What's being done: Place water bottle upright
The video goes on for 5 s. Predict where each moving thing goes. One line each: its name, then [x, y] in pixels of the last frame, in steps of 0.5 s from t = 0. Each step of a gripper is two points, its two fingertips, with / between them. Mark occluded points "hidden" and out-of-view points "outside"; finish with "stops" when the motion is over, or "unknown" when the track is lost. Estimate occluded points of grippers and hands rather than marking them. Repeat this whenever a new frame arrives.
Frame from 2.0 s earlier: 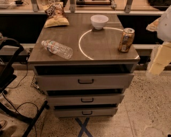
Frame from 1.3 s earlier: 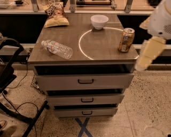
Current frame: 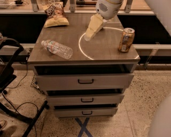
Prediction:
clear plastic water bottle: [58, 49] [58, 49] [58, 49] [58, 49] [58, 49] [58, 49] [58, 49] [58, 49] [58, 49] [58, 48] [58, 45]
robot gripper with yellow fingers: [87, 39]/[106, 20] [76, 38]/[99, 18] [66, 39]/[91, 19] [58, 42]/[83, 23] [49, 46]/[76, 28] [44, 49]/[71, 33] [44, 52]/[70, 36] [48, 56]/[68, 42] [53, 55]/[65, 44] [54, 54]/[63, 44] [54, 51]/[63, 41]

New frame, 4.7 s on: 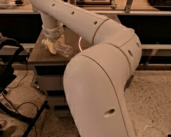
clear plastic water bottle: [58, 48] [58, 44] [62, 38] [68, 34] [73, 36] [72, 30] [70, 21] [67, 13] [66, 14] [66, 18] [66, 26]
robot gripper with yellow fingers: [54, 54]/[63, 44] [54, 50]/[63, 40] [57, 43]/[66, 34] [61, 39]/[70, 29] [66, 40]/[73, 31] [65, 35]/[71, 26] [63, 26]/[71, 18] [58, 17]/[71, 10] [57, 16]/[71, 11] [58, 20]/[72, 15] [59, 29]/[72, 23]

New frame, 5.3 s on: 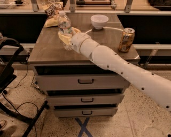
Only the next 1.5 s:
clear plastic water bottle: [66, 31] [65, 34] stops
robot gripper with yellow fingers: [59, 34]/[72, 28] [58, 37]/[70, 31] stops

